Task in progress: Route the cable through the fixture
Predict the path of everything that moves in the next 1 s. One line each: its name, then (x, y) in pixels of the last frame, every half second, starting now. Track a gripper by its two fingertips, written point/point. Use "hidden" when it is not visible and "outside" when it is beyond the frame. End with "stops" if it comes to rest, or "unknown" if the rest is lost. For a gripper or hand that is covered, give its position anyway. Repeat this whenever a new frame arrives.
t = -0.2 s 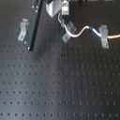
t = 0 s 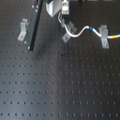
white cable: (85, 29) (85, 27) (85, 25)
robot gripper: (63, 27)/(64, 25) (63, 20)/(65, 19) (64, 19)/(65, 17)

